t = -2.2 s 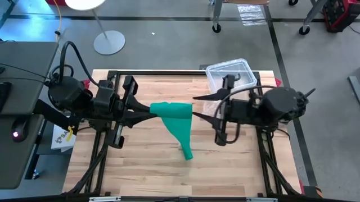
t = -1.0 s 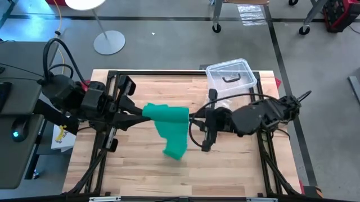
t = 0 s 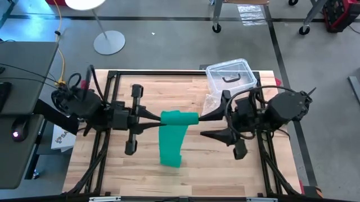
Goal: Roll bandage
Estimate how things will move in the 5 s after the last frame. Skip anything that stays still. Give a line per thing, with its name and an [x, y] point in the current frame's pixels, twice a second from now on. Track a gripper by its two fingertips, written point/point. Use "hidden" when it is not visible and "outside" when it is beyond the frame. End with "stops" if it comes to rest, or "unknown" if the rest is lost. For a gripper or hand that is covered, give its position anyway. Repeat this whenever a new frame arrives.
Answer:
green bandage roll: [176, 132] [170, 135] [170, 133] [169, 131] [169, 130] [169, 130] [170, 130] [170, 129] [171, 131] [173, 131] [176, 130]
robot's left gripper: [167, 122]/[167, 123] [158, 128]/[158, 128] [154, 122]/[154, 123] [156, 119]/[155, 119] [155, 122]/[155, 123] [156, 120]/[156, 121] [157, 119]/[157, 120] [158, 120]/[158, 120] [161, 123]/[161, 124] [156, 117]/[154, 127] [159, 110]/[157, 116]
robot's right gripper: [202, 133]/[199, 120] [193, 135]/[193, 120] [180, 137]/[179, 123] [194, 135]/[194, 120] [188, 134]/[187, 119] [191, 133]/[190, 118] [192, 129]/[193, 115] [187, 131]/[186, 116] [183, 124]/[183, 119] [186, 122]/[186, 122] [190, 124]/[190, 124]

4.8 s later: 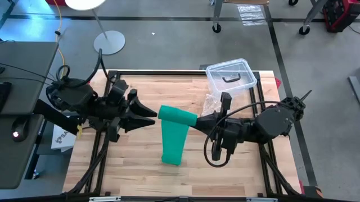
green bandage roll: [175, 129] [177, 131] [179, 131] [178, 130] [177, 129] [175, 129] [173, 129] [171, 130] [170, 128] [167, 124] [158, 117]
robot's left gripper: [157, 115]/[155, 122] [160, 112]/[158, 117] [168, 114]/[166, 119] [175, 115]/[174, 118] [171, 114]/[171, 115] [166, 119]/[166, 119] [162, 121]/[162, 121] [163, 117]/[162, 123] [162, 116]/[162, 117] [161, 112]/[161, 113] [139, 107]/[139, 107]
robot's right gripper: [190, 123]/[190, 123] [190, 125]/[190, 125] [191, 124]/[191, 124] [191, 125]/[191, 124] [190, 126]/[190, 122] [193, 131]/[193, 118] [186, 120]/[186, 114] [186, 114]/[186, 114] [186, 121]/[186, 114] [186, 120]/[186, 110] [188, 120]/[189, 106]

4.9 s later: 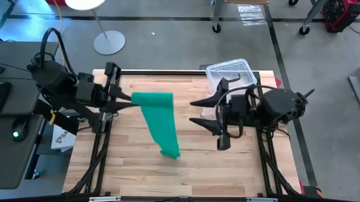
green bandage roll: [157, 117] [161, 116] [165, 120] [170, 124] [172, 130] [173, 128] [175, 126] [174, 125] stops
robot's left gripper: [141, 104]/[141, 104] [145, 109]/[145, 109] [153, 114]/[153, 115] [166, 118]/[166, 118] [166, 126]/[165, 127] [162, 118]/[160, 127] [165, 112]/[165, 117] [165, 115]/[165, 115] [164, 119]/[164, 120] [163, 121]/[161, 128] [165, 119]/[165, 121]
robot's right gripper: [190, 119]/[190, 105] [180, 129]/[182, 110] [181, 131]/[182, 113] [182, 131]/[183, 114] [182, 126]/[183, 118] [184, 120]/[184, 120] [184, 119]/[184, 119] [183, 128]/[183, 121] [181, 123]/[182, 114] [182, 117]/[182, 117] [183, 123]/[184, 121]

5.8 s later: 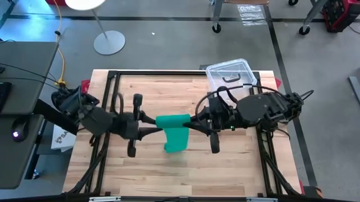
green bandage roll: [174, 130] [174, 131] [173, 132] [173, 131] [173, 128] [173, 126] [168, 119] [167, 116] [168, 120] [184, 107] [183, 108]
robot's left gripper: [164, 125]/[163, 129] [163, 127]/[162, 132] [163, 128]/[163, 129] [165, 134]/[164, 138] [163, 118]/[162, 125] [163, 117]/[163, 117] [150, 106]/[150, 106] [150, 112]/[150, 113] [149, 116]/[148, 116] [152, 121]/[152, 122] [149, 132]/[149, 133]
robot's right gripper: [183, 122]/[183, 121] [184, 131]/[184, 130] [185, 135]/[185, 125] [183, 129]/[183, 128] [185, 132]/[185, 130] [190, 134]/[190, 123] [188, 125]/[190, 112] [165, 118]/[166, 111] [172, 99]/[172, 99] [204, 83]/[205, 83] [208, 66]/[208, 66]

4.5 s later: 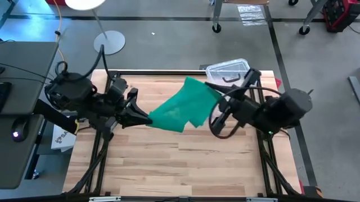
green bandage roll: [184, 107] [183, 108] [181, 110] [180, 112] [180, 114] [178, 108] [175, 106] [173, 106] [171, 104] [171, 123] [171, 125]
robot's left gripper: [152, 121]/[152, 122] [149, 132]/[149, 133] [143, 113]/[143, 114] [150, 104]/[150, 104] [150, 104]/[150, 104] [153, 99]/[153, 100] [154, 98]/[153, 99] [152, 99]/[152, 99] [152, 98]/[151, 98] [155, 121]/[155, 121] [159, 122]/[159, 123]
robot's right gripper: [204, 83]/[205, 83] [208, 66]/[208, 66] [201, 103]/[201, 103] [176, 135]/[176, 135] [175, 115]/[176, 112] [195, 111]/[198, 98] [189, 117]/[192, 104] [182, 119]/[180, 105] [180, 114]/[179, 99] [196, 105]/[199, 84] [197, 143]/[193, 123]

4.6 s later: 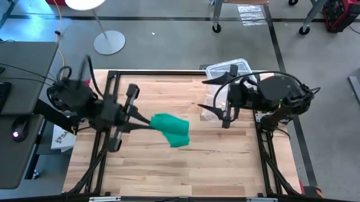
green bandage roll: [172, 128] [171, 124] [171, 120] [171, 116] [176, 112] [183, 110] [181, 116] [181, 114] [181, 117] [182, 120] [180, 122]
robot's left gripper: [156, 127]/[156, 127] [159, 122]/[159, 123] [160, 115]/[160, 115] [161, 116]/[161, 117] [154, 109]/[151, 120] [160, 103]/[159, 116] [171, 88]/[172, 101] [177, 88]/[178, 92] [181, 88]/[181, 88] [174, 92]/[174, 100] [166, 100]/[166, 109]
robot's right gripper: [199, 106]/[202, 85] [191, 144]/[188, 123] [183, 133]/[184, 109] [182, 117]/[183, 109] [190, 109]/[191, 109] [201, 110]/[201, 110] [200, 113]/[200, 113] [199, 124]/[199, 124] [200, 131]/[200, 131] [200, 123]/[200, 123] [200, 121]/[200, 121]

